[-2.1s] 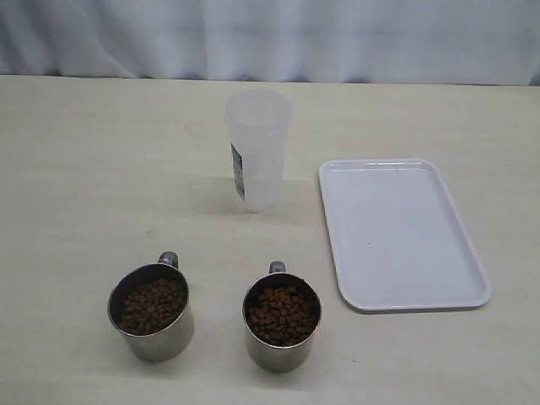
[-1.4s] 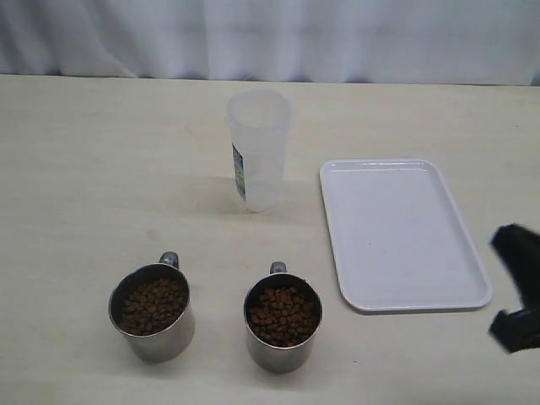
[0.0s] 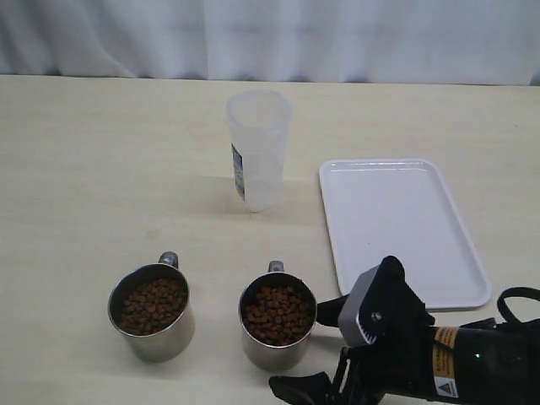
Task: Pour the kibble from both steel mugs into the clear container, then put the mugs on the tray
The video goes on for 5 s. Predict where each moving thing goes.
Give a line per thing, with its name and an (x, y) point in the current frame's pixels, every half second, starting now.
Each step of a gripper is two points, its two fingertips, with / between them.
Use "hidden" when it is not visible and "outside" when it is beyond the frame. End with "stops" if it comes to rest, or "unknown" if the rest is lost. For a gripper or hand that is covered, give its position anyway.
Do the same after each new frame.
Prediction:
steel mug: (277, 320) (272, 320) (264, 314) (256, 306) (259, 294) (265, 282) (263, 277) (262, 275) (266, 265) (268, 261) (269, 259)
black robot gripper: (270, 382)/(314, 312) (261, 375)/(304, 312) (250, 359)/(291, 304) (238, 340)/(278, 294) (235, 321)/(274, 280) (234, 303)/(273, 264) (226, 293)/(272, 257) (224, 289)/(270, 255) (233, 285)/(273, 247) (231, 276)/(274, 241) (233, 275)/(274, 238)

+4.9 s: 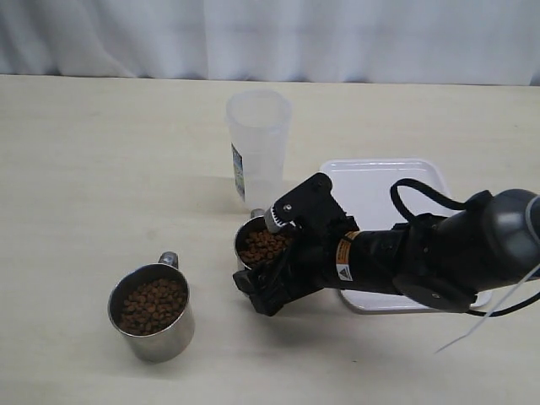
steel mug: (269, 259) (269, 257) (277, 254) (291, 247) (310, 228) (331, 202) (353, 176) (361, 164) (356, 172) (363, 114) (356, 91)
black robot gripper: (234, 275)/(275, 239) (230, 273)/(272, 236) (239, 265)/(279, 231) (256, 262)/(297, 225) (276, 246)/(318, 208) (297, 219)/(340, 182) (317, 191)/(362, 156) (326, 177)/(371, 143) (322, 189)/(365, 151) (329, 133)/(371, 91) (321, 107)/(360, 69)

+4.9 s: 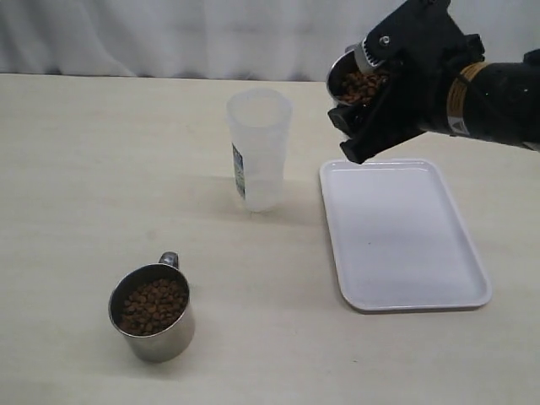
steel mug: (364, 97) (323, 67) (307, 59) (300, 60) (297, 59) (294, 56) (293, 54) (292, 51) stops
black robot gripper: (328, 113)/(370, 75) (290, 85)/(322, 45) (277, 85)/(300, 36) (271, 91)/(293, 34) (272, 97)/(289, 29) (274, 101)/(286, 23) (276, 103)/(285, 19) (278, 103)/(282, 17) (280, 103)/(280, 15) (282, 103)/(275, 14) (284, 104)/(270, 14)

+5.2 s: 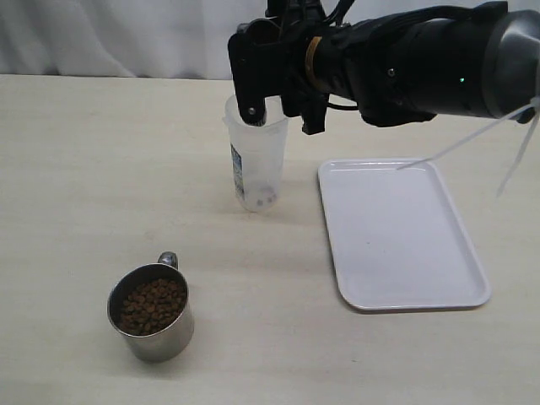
steel mug: (289, 48) (287, 48) (284, 48) (282, 47) (282, 46) (282, 46) (282, 45) (281, 44) stops
black robot gripper: (285, 104)/(269, 14) (287, 104)/(265, 13) (288, 104)/(261, 11) (289, 104)/(257, 9) (292, 102)/(255, 10) (294, 101)/(252, 10) (295, 101)/(251, 10) (297, 100)/(250, 12) (299, 97)/(248, 13) (301, 94)/(246, 15) (301, 93)/(242, 17)

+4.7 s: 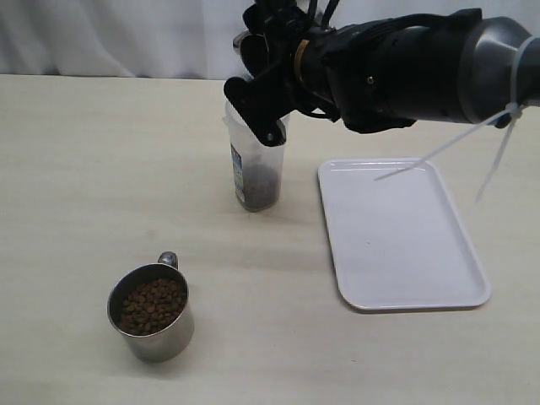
steel mug: (280, 42) (278, 41) (275, 40) (271, 40) (261, 41) (260, 41) (263, 42) (266, 45) (273, 46) (352, 47) (455, 107)
black robot gripper: (301, 94)/(246, 15) (301, 92)/(240, 18) (305, 84)/(235, 24) (305, 79)/(227, 30) (300, 71)/(211, 41) (300, 67)/(209, 46) (303, 64)/(209, 52) (306, 62)/(210, 59) (307, 71)/(220, 39) (347, 77)/(337, 22) (423, 122)/(468, 91)

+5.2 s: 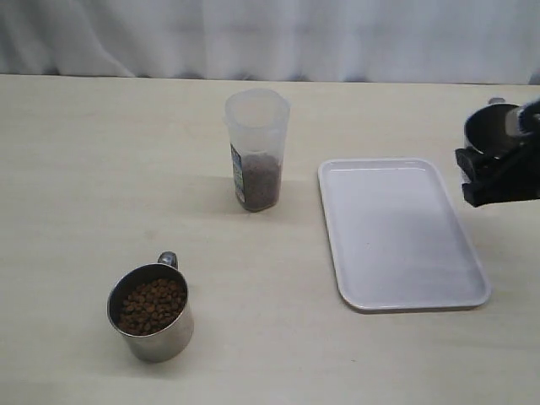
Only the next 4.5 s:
steel mug: (494, 146) (497, 179) (501, 212) (499, 209) stops
black robot gripper: (456, 154)/(510, 134) (462, 180)/(514, 167) (467, 206)/(518, 199) (462, 202)/(516, 195) (464, 196)/(523, 185) (475, 178)/(537, 168) (495, 168)/(538, 165) (521, 220)/(538, 207) outside outside

